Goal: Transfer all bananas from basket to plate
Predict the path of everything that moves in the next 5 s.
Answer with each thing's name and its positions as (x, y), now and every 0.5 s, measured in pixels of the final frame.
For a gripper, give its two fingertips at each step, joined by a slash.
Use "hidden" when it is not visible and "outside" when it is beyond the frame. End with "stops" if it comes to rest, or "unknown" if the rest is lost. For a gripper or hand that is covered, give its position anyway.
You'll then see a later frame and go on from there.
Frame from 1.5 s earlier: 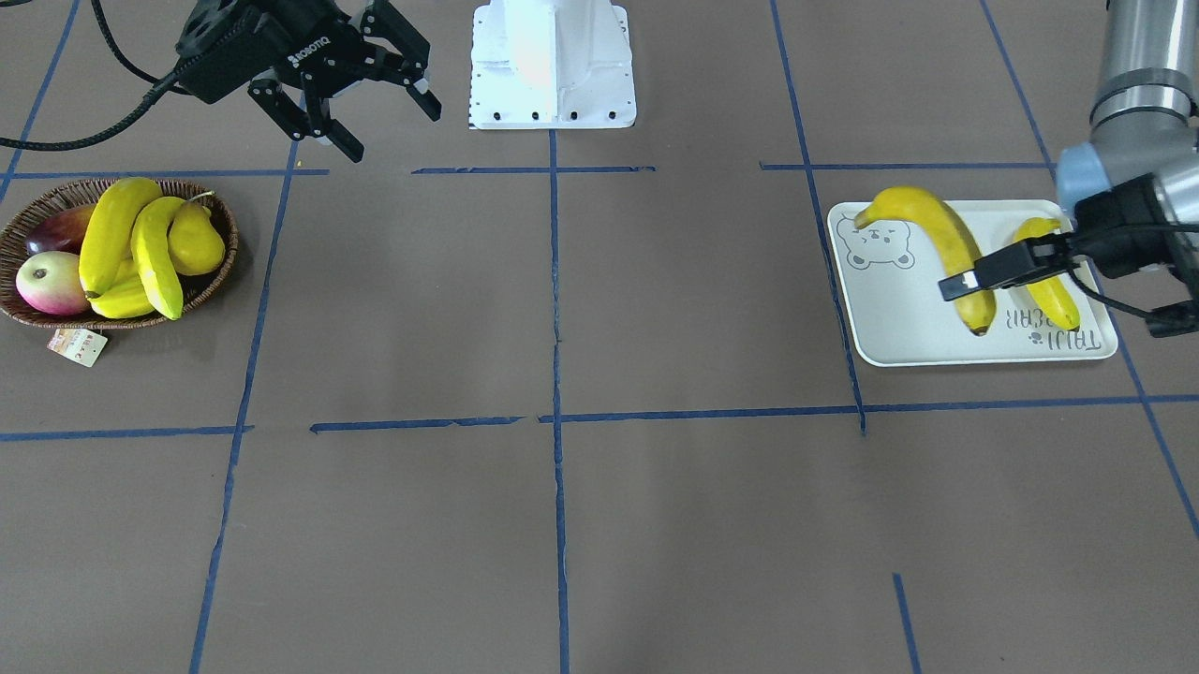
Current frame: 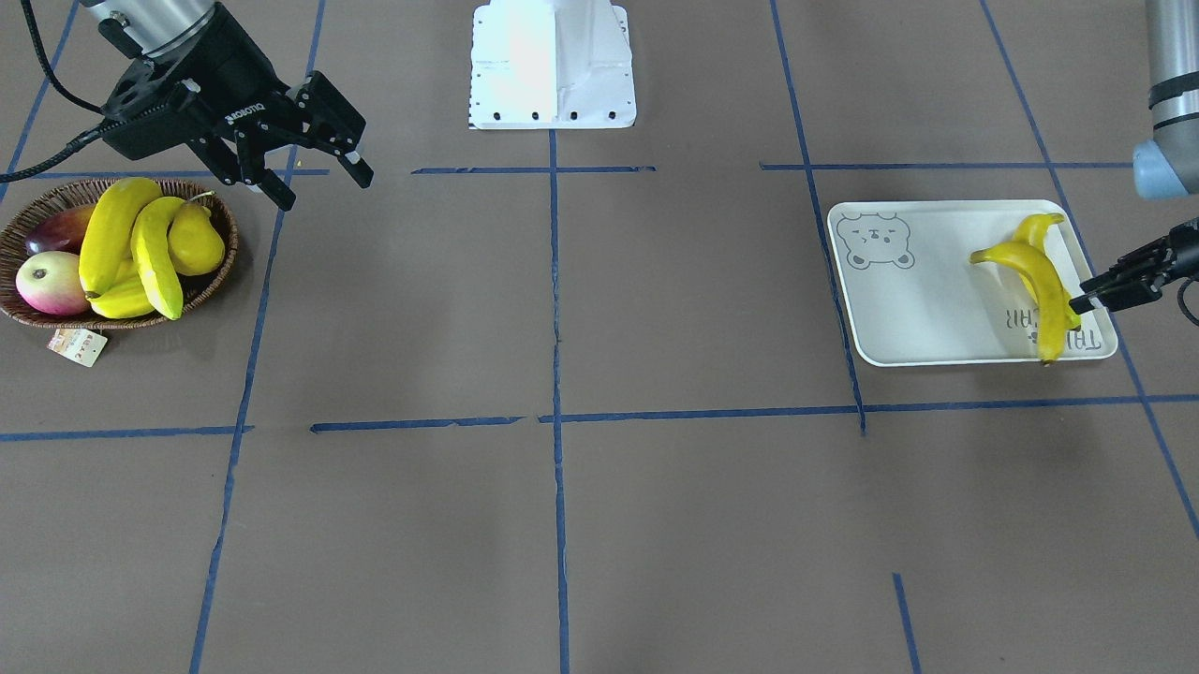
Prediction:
dark yellow banana: (1036, 290) (1013, 295) stops
robot's left gripper: (1081, 291)/(1071, 308) (1091, 281)/(1074, 306) (1084, 283)/(1063, 296) (1087, 295)/(1064, 304) (1061, 298)/(1036, 306) (1024, 297)/(997, 304) stops
robot's right gripper: (367, 182)/(296, 205) (350, 187)/(278, 208) (247, 197)/(175, 209) (162, 193)/(88, 194) (131, 190)/(55, 190) (144, 193)/(70, 194) (152, 198)/(79, 200) (152, 206)/(80, 206) (145, 211)/(95, 212) (131, 212)/(100, 212) (89, 188)/(57, 190)

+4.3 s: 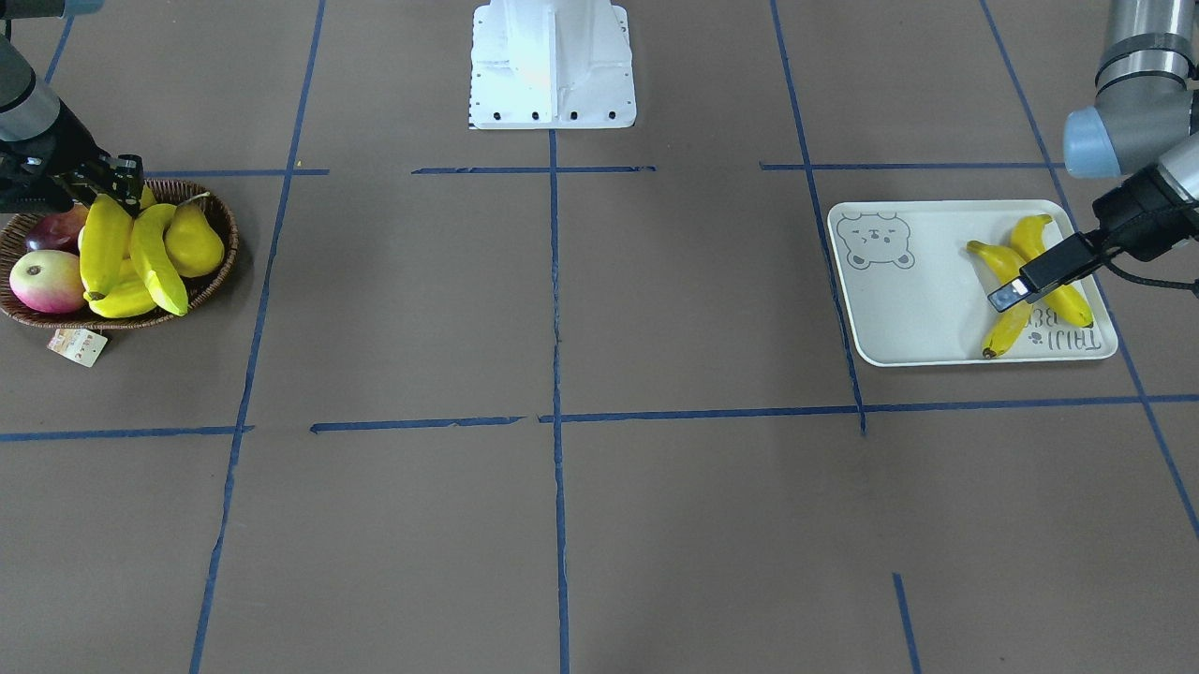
thick yellow banana: (109, 236) (106, 215) (104, 194) (171, 179) (312, 169) (428, 146) (497, 132) stops
robot's left gripper: (1021, 298)/(993, 305) (1019, 299)/(991, 306) (1000, 303)/(974, 311) (905, 288)/(874, 292) (746, 243)/(712, 241) (664, 199)/(629, 193) (596, 167)/(555, 152) (551, 152)/(508, 133) (525, 151)/(481, 130) (514, 149)/(474, 131) (504, 147)/(482, 135)
robot's right gripper: (135, 212)/(105, 213) (105, 200)/(73, 200) (94, 164)/(64, 171) (190, 157)/(162, 171) (338, 132)/(310, 149) (487, 110)/(461, 130) (527, 96)/(501, 115) (533, 101)/(507, 118) (535, 100)/(510, 117) (536, 98)/(510, 115) (541, 83)/(499, 112)

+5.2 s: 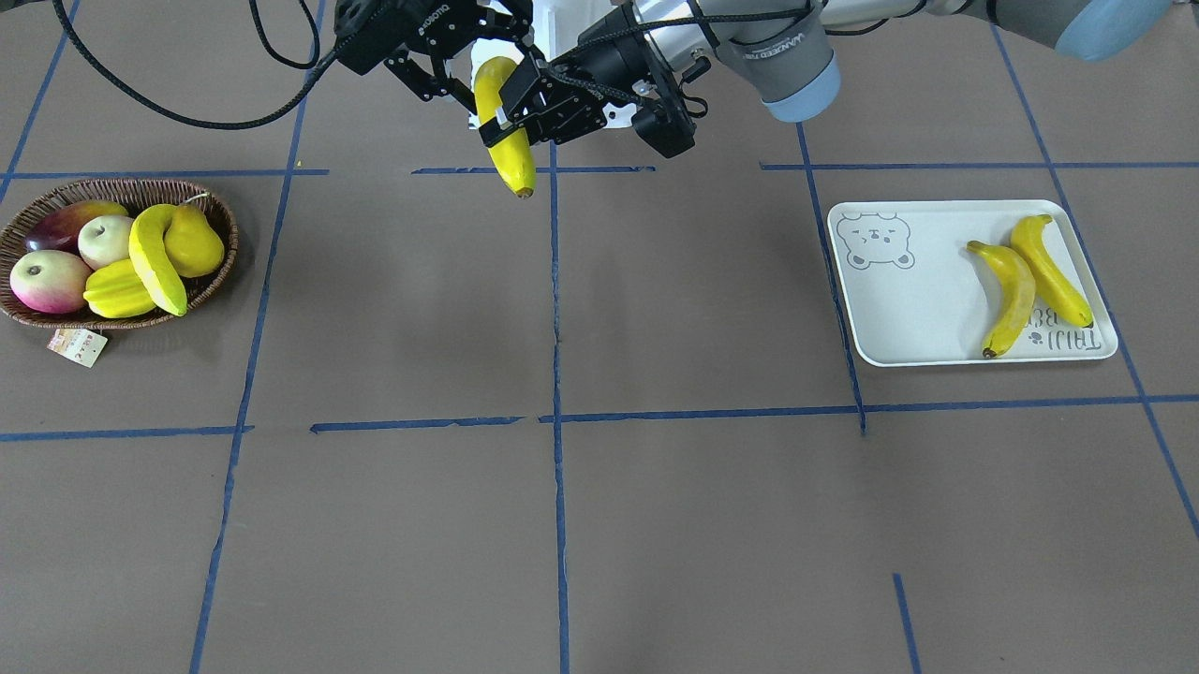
thick yellow banana: (504, 125) (598, 192) (702, 242) (827, 253) (953, 265) stops
robot's left gripper: (504, 149)/(484, 139) (547, 190)/(528, 183) (730, 283)/(710, 286) (912, 305)/(892, 310) (981, 297)/(960, 303) (965, 286)/(944, 293) (969, 270)/(920, 282) (951, 246)/(896, 251) (933, 243)/(878, 244) stops
robot's right gripper: (541, 70)/(489, 108) (531, 52)/(470, 99) (478, 67)/(416, 111) (434, 98)/(372, 135) (383, 132)/(321, 159) (369, 142)/(308, 165) (364, 144)/(303, 166) (289, 176)/(223, 193) (186, 214)/(112, 231) (137, 247)/(68, 270) (158, 236)/(103, 264)

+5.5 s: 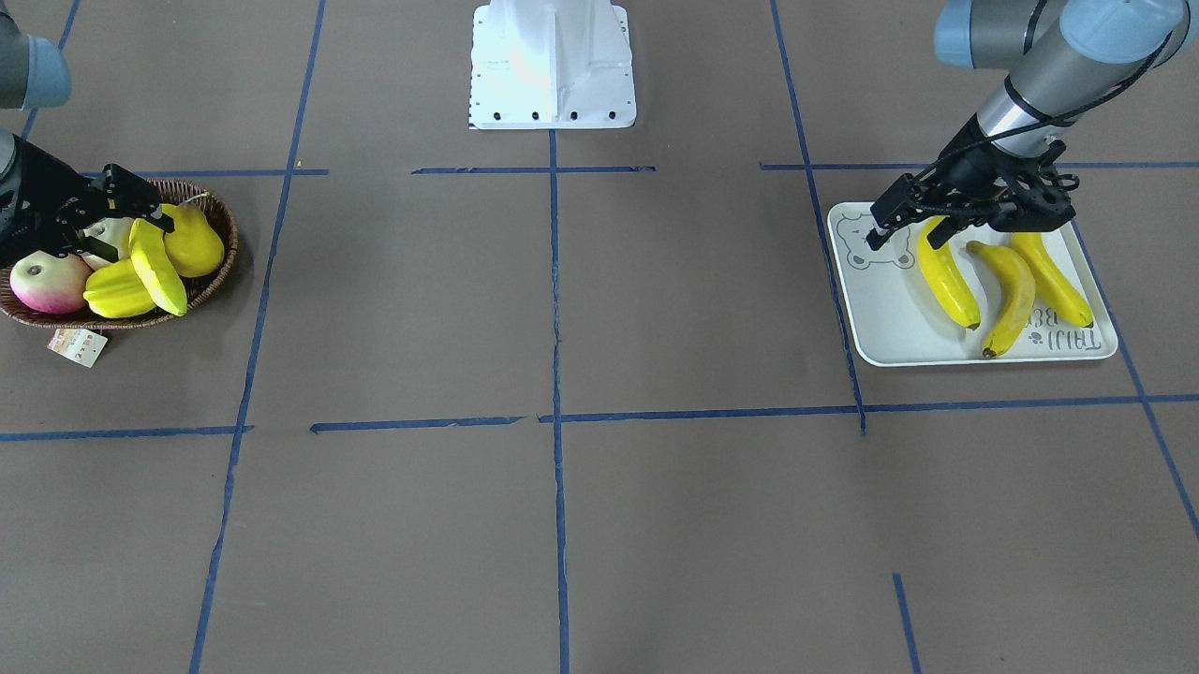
greenish-yellow banana: (157, 255) (157, 252) (157, 249) (157, 246) (181, 245) (232, 240) (362, 219) (491, 199) (535, 187) stops
robot's left gripper: (929, 245)/(873, 245) (929, 245)/(873, 245) (929, 245)/(873, 245) (928, 245)/(872, 245) (921, 246)/(865, 245) (887, 255)/(832, 256) (799, 246)/(747, 244) (706, 222)/(655, 210) (626, 200)/(570, 183) (582, 204)/(526, 187) (564, 200)/(511, 186)
robot's right gripper: (172, 229)/(121, 257) (180, 228)/(130, 255) (179, 232)/(139, 254) (171, 227)/(150, 240) (142, 207)/(123, 223) (257, 222)/(238, 238) (429, 209)/(408, 224) (532, 169)/(511, 186) (556, 157)/(536, 174) stops

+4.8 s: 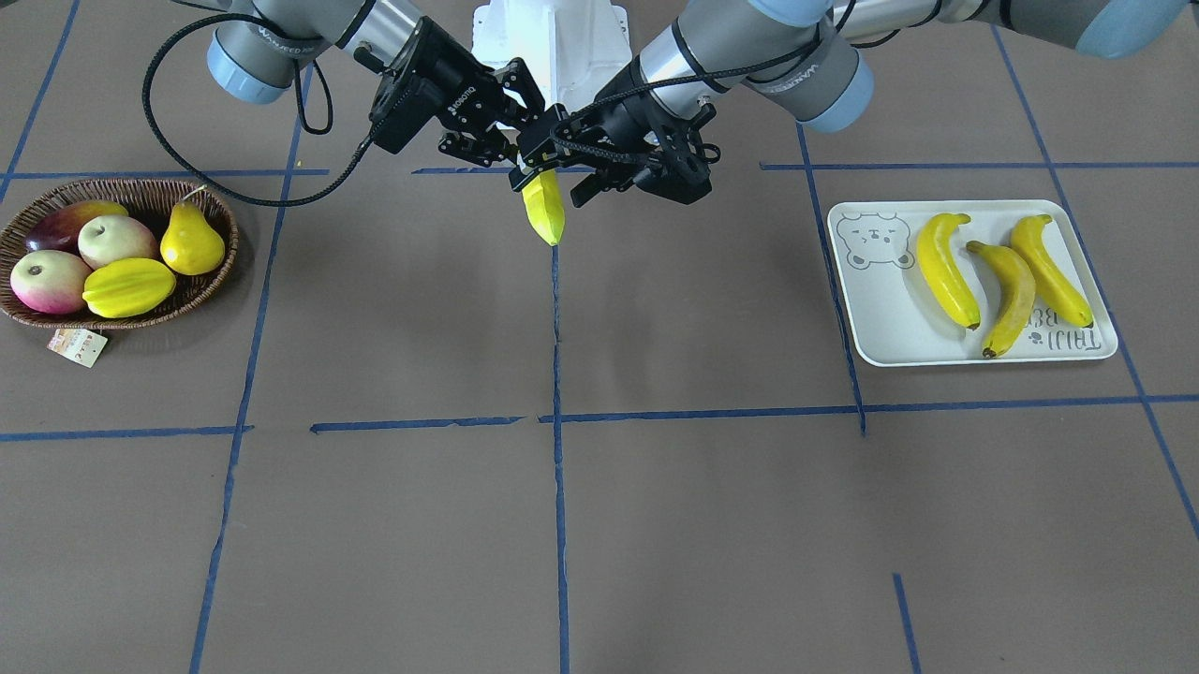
greenish-yellow banana: (541, 182) (541, 182) (543, 183) (590, 214) (693, 238) (826, 259) (908, 274) stops
robot's left gripper: (572, 200)/(516, 184) (545, 199)/(514, 191) (538, 197)/(517, 191) (566, 222)/(544, 218) (722, 279)/(701, 281) (879, 292)/(859, 296) (919, 287)/(893, 294) (938, 275)/(882, 287) (1029, 285)/(960, 287) outside/(1157, 286) outside
robot's right gripper: (559, 152)/(539, 169) (560, 151)/(540, 168) (566, 129)/(526, 166) (564, 119)/(515, 165) (533, 139)/(477, 180) (451, 172)/(392, 206) (422, 187)/(363, 218) (334, 235)/(263, 259) (118, 300)/(23, 326) outside outside

